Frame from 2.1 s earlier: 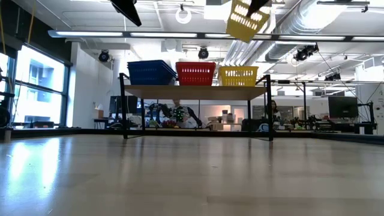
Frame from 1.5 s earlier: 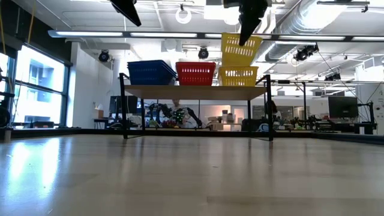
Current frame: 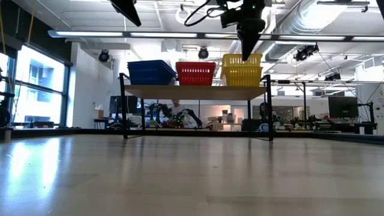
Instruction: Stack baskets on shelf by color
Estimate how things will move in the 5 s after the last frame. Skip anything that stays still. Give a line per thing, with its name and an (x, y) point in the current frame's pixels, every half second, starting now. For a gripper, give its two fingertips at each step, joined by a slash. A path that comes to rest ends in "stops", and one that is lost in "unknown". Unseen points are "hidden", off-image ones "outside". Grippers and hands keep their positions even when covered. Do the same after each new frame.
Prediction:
yellow plastic basket: (242, 66) (242, 66) (242, 69) (242, 75) stops
robot's left gripper: (140, 25)/(139, 23) (131, 24)/(129, 20) (124, 18)/(121, 13) (109, 18)/(106, 12) (59, 11)/outside outside outside outside outside outside outside
robot's right gripper: (244, 60)/(244, 60) (241, 47)/(241, 47) (240, 57)/(240, 56) (236, 47)/(237, 47) (233, 35)/(233, 36) (232, 35)/(233, 35) (232, 34)/(233, 35) (231, 34)/(233, 35) (231, 34)/(233, 35) (231, 34)/(233, 35) (235, 32)/(236, 32)

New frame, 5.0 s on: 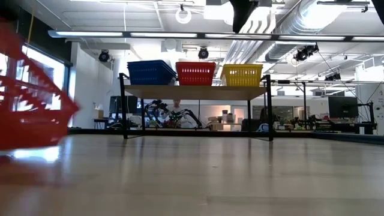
red plastic basket: (12, 93) (111, 37) (170, 24) (183, 26) (188, 36) (190, 46) (192, 55) (190, 57) (192, 62) (193, 68) (194, 71)
robot's left gripper: outside (103, 22)/(103, 22) (169, 10)/(169, 10) (182, 22)/(182, 22) (188, 32)/(188, 32) (187, 42)/(187, 42) (190, 52)/(190, 52) (187, 53)/(188, 53) (191, 50)/(192, 51) (183, 46)/(182, 46) (168, 58)/(166, 57)
robot's right gripper: (235, 32)/(236, 32) (241, 20)/(242, 20) (249, 6)/(252, 8) (250, 6)/(252, 7) (250, 6)/(252, 7) (250, 6)/(252, 7) (250, 6)/(252, 7) (250, 6)/(252, 7) (250, 5)/(252, 7) (250, 3)/(251, 6) outside

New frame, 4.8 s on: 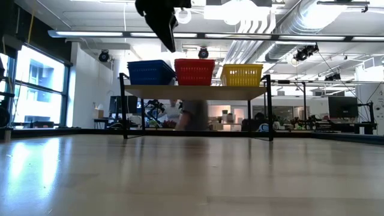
yellow plastic basket: hidden hidden hidden hidden hidden hidden hidden (377, 105) (347, 59) (263, 11) (245, 8)
robot's left gripper: (174, 52)/(172, 51) (154, 68)/(150, 67) (140, 52)/(135, 48) (136, 45)/(131, 40) (136, 45)/(132, 40) (136, 45)/(132, 40) (136, 45)/(131, 40) (136, 45)/(132, 40) (134, 43)/(129, 38) stops
robot's right gripper: outside outside (345, 15)/(339, 22) outside outside outside outside outside outside outside outside

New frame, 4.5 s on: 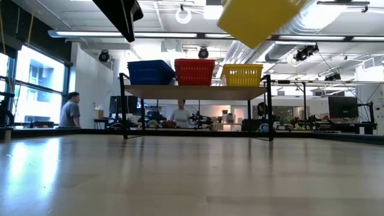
yellow plastic basket: (263, 11) (245, 8) (245, 28) (244, 47) (242, 57) (241, 62) (241, 68) (242, 72) stops
robot's left gripper: (132, 41)/(127, 36) (132, 42)/(127, 36) (133, 42)/(128, 37) (133, 42)/(128, 37) (134, 42)/(128, 38) (134, 42)/(128, 38) (134, 42)/(128, 38) (133, 40)/(126, 36) (129, 19)/(123, 10) (116, 27)/(110, 18) (104, 49)/(97, 41)
robot's right gripper: outside outside (256, 28)/(256, 28) (252, 38)/(252, 38) (248, 52)/(248, 52) (248, 54)/(248, 53) (247, 53)/(246, 51) (240, 39)/(239, 39) (238, 23)/(237, 24) (245, 39)/(244, 40) (259, 40)/(259, 41)

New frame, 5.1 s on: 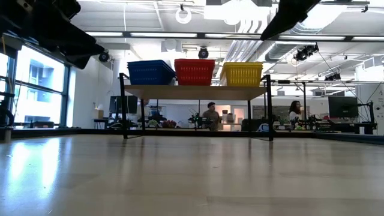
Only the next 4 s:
robot's right gripper: (260, 38)/(260, 39) (270, 46)/(269, 49) (282, 66)/(282, 68) (291, 66)/(290, 68) stops

